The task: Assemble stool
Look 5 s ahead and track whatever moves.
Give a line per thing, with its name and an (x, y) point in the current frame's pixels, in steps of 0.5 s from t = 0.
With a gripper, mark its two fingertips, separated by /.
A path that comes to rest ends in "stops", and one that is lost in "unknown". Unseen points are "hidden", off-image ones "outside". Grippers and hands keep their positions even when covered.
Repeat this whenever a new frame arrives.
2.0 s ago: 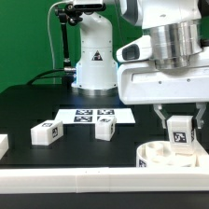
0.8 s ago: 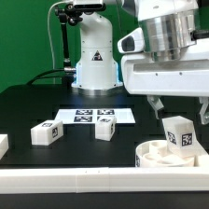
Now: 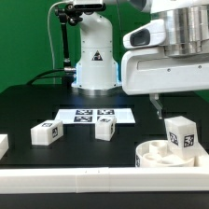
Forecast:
robot gripper: (163, 118)/(207, 117) (166, 121)/(207, 112) (174, 122)/(203, 109) (181, 123)/(196, 109) (193, 124)/(185, 110) (196, 126)/(175, 113) (192, 129)/(173, 117) (189, 132)/(172, 121) (184, 132)/(178, 120) (181, 131)/(187, 120) (179, 130)/(193, 122)

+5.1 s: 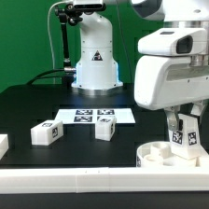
robot gripper: (178, 130)/(194, 123) (176, 129)/(197, 126) (173, 128)/(200, 128) (175, 126)/(198, 129) (177, 125)/(197, 130) (178, 118)/(207, 125) (181, 108)/(207, 112) (179, 112)/(207, 110) (177, 116)/(207, 108) (181, 119)/(207, 105) (186, 121)/(201, 104)

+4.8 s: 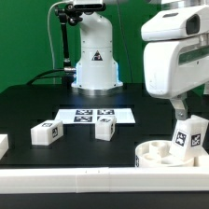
white stool leg: (188, 138) (188, 138) (188, 138) (188, 138) (187, 138) (187, 138) (188, 138) (188, 138) (185, 139) (182, 140) (180, 140)
robot gripper: (183, 120)/(207, 104) (191, 122)/(192, 105) (200, 124)/(180, 109) (196, 128)/(178, 115) (193, 132)/(175, 121) (189, 135)/(176, 124) (184, 135)/(181, 124) (179, 134)/(187, 124) (172, 134)/(188, 124) (163, 132)/(188, 122) (151, 125)/(191, 114)

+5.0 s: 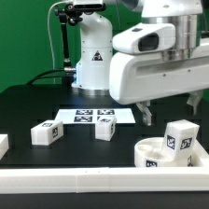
robot gripper: (151, 125)/(191, 114) (130, 114)/(170, 107) (120, 115)/(161, 108) (101, 115)/(142, 110) (95, 116)/(135, 114) (90, 116)/(127, 117) (88, 118)/(123, 120) (83, 121)/(118, 124) (79, 124)/(113, 127) (83, 125)/(117, 128) (88, 125)/(121, 129)

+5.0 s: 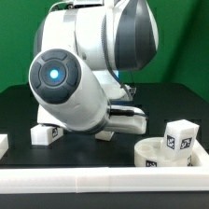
white stool leg: (105, 128) (106, 128) (107, 128) (109, 126) (115, 113) (120, 102) (125, 102) (133, 100) (140, 102) (146, 105) (152, 103)
robot gripper: (88, 125)/(121, 129) (92, 126)/(120, 129) (96, 127)/(118, 130) (100, 126)/(118, 128) (105, 115)/(124, 116) (109, 106)/(129, 107) (114, 102)/(135, 103) (122, 96)/(144, 95) (128, 94)/(152, 93) (134, 95)/(157, 93) (140, 93)/(164, 91)

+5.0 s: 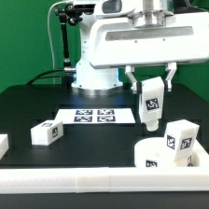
white stool leg: (152, 103) (158, 111) (158, 114) (159, 119) (156, 122) (152, 123) (149, 124) (150, 126) (149, 130) stops
robot gripper: (140, 93)/(164, 91) (149, 100)/(173, 99) (150, 104)/(173, 103) (151, 108)/(174, 107) (149, 111)/(171, 110) (145, 112)/(167, 111) (143, 113)/(164, 112) (143, 115)/(164, 115) (142, 119)/(163, 118) (140, 117)/(167, 118) (135, 111)/(173, 112)

